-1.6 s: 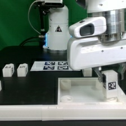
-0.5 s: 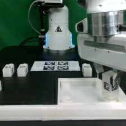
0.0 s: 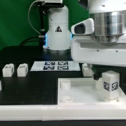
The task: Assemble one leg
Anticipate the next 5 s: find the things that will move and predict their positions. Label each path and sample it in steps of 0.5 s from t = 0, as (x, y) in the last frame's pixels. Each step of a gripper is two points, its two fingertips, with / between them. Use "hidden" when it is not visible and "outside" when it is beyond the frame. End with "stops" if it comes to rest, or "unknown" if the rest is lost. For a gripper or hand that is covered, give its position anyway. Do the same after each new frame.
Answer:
gripper: (99, 79)/(123, 83) (98, 82)/(123, 79) (98, 83)/(120, 78) (104, 82)/(115, 80) (105, 81)/(117, 82) (106, 80)/(115, 83) (101, 78)/(121, 85) (99, 81)/outside (101, 84)/(123, 79) (105, 83)/(118, 80) (106, 82)/(118, 81)

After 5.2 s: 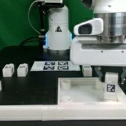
gripper: (106, 82)/(118, 82) (106, 81)/(116, 84) (100, 80)/(122, 85) (99, 82)/(125, 81) (101, 84)/(120, 79) (106, 83)/(115, 81) (107, 82)/(119, 82) (106, 81)/(116, 84) (103, 80)/(120, 86) (97, 82)/(124, 85) (99, 84)/(123, 82)

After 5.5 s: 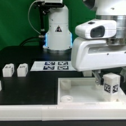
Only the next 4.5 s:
white table leg with markers: (111, 87) (111, 87) (112, 88) (112, 88) (112, 88) (112, 88) (112, 88) (111, 87) (111, 87) (105, 87)
white square tabletop: (90, 91) (89, 91) (90, 92) (90, 92) (90, 92) (90, 92) (90, 92) (89, 91) (89, 91) (84, 90)
gripper: (99, 84)/(121, 81) (105, 84)/(115, 82) (107, 83)/(118, 84) (108, 82)/(117, 85) (104, 81)/(122, 87) (100, 84)/outside (101, 85)/(123, 82) (107, 85)/(117, 83) (107, 84)/(119, 84) (99, 82)/(110, 85)

